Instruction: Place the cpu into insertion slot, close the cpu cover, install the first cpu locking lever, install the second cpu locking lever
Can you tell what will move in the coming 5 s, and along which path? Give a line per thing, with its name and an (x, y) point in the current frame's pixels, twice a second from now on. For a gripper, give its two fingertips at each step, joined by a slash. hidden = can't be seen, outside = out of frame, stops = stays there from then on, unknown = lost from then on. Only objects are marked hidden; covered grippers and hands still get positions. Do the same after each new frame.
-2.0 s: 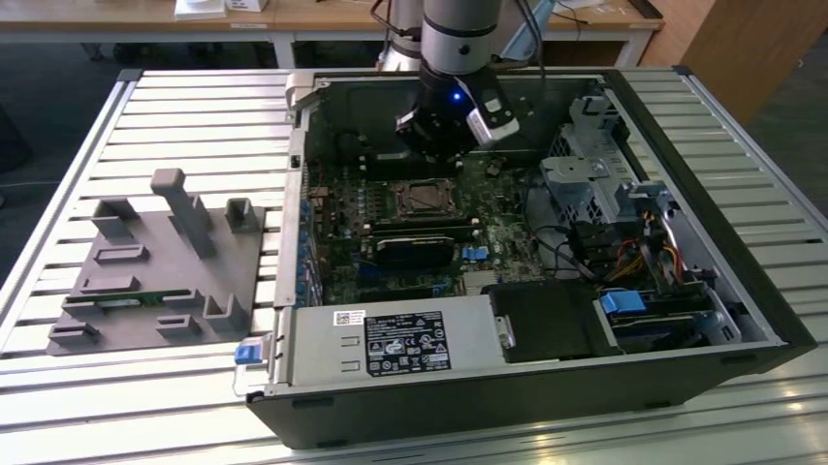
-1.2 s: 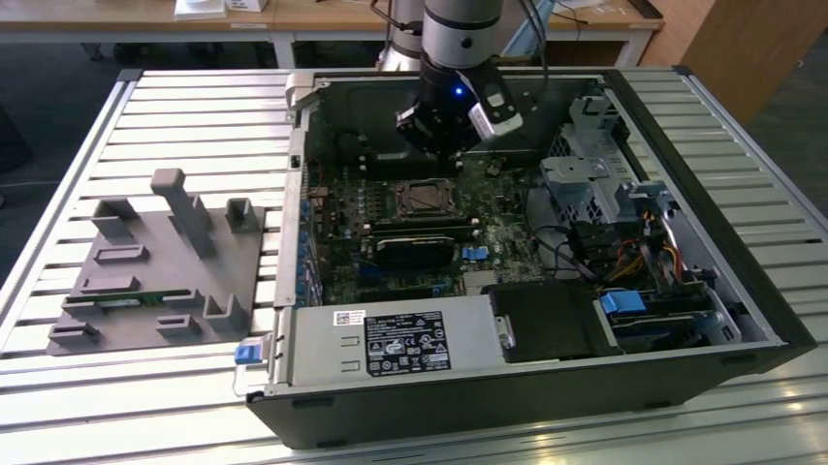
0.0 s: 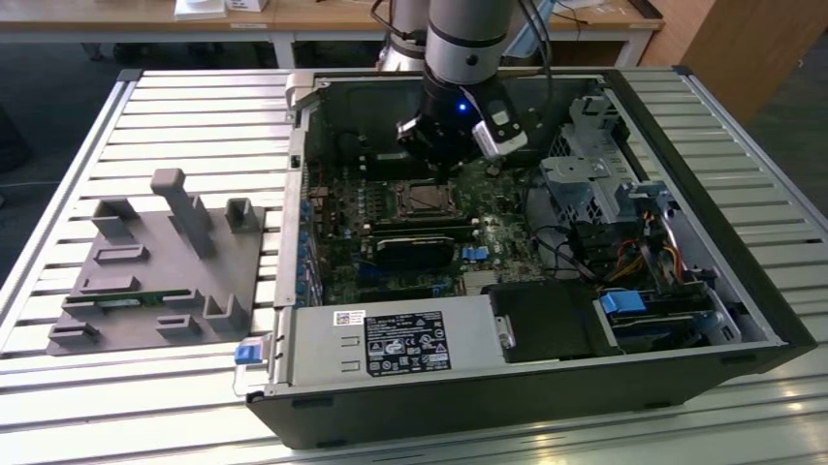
gripper: (440, 179)/(440, 179) (440, 181)/(440, 181) (441, 184)/(440, 184) (441, 186)/(441, 186) (442, 190)/(441, 190) (443, 194)/(442, 194) (435, 196)/(435, 196) (433, 200)/(432, 200) (426, 203)/(425, 203) stops

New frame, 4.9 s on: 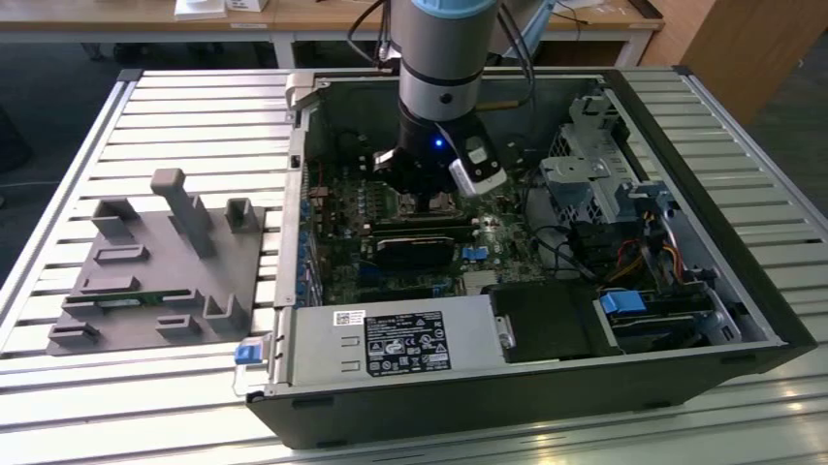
gripper: (421, 207)/(421, 207) (421, 207)/(421, 207) (420, 206)/(419, 206) (418, 206)/(417, 206) (416, 206)/(416, 206) (414, 204)/(413, 204) (411, 206)/(411, 206) (411, 210)/(410, 210) (410, 212)/(410, 212) stops

